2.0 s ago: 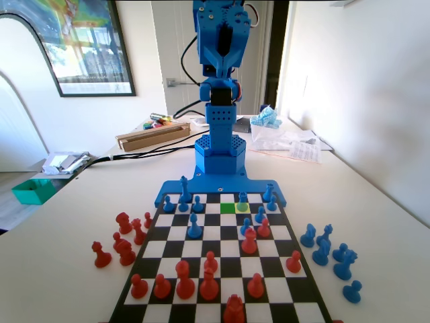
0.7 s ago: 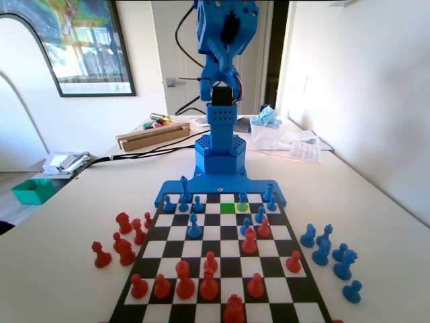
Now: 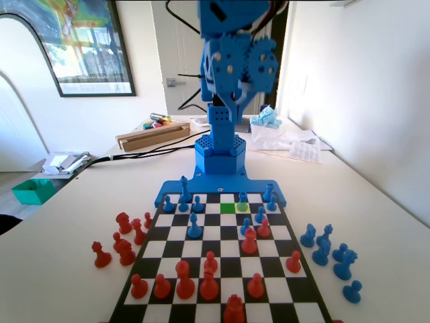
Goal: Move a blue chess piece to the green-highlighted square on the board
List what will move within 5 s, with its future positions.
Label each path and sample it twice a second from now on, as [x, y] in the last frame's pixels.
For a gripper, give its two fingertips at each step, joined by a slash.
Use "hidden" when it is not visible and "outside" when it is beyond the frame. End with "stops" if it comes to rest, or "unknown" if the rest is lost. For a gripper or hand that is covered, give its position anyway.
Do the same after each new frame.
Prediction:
gripper: [232, 143]/[232, 143] [234, 172]/[236, 172] [240, 184]/[247, 183] [243, 194]/[252, 192] [242, 202]/[251, 201] [240, 204]/[249, 203] [240, 205]/[249, 204] [239, 206]/[248, 205] [239, 209]/[247, 208] [239, 209]/[244, 208] [238, 205]/[241, 205]

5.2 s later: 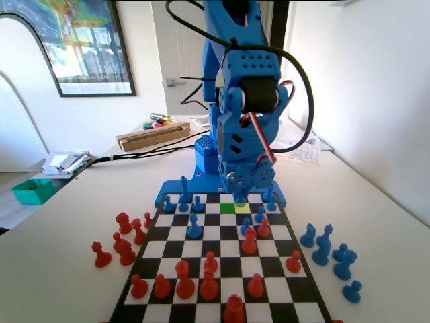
blue chess rook: [241, 199] [235, 199] [230, 201] [227, 202] stops
gripper: [236, 204]/[239, 203] [228, 205]/[231, 204] [227, 204]/[230, 204] [223, 206]/[226, 206] [225, 211]/[235, 209] [229, 196]/[239, 194] [224, 138]/[224, 138] [210, 62]/[210, 62] [212, 91]/[212, 91] [217, 94]/[217, 94] [216, 82]/[216, 82]

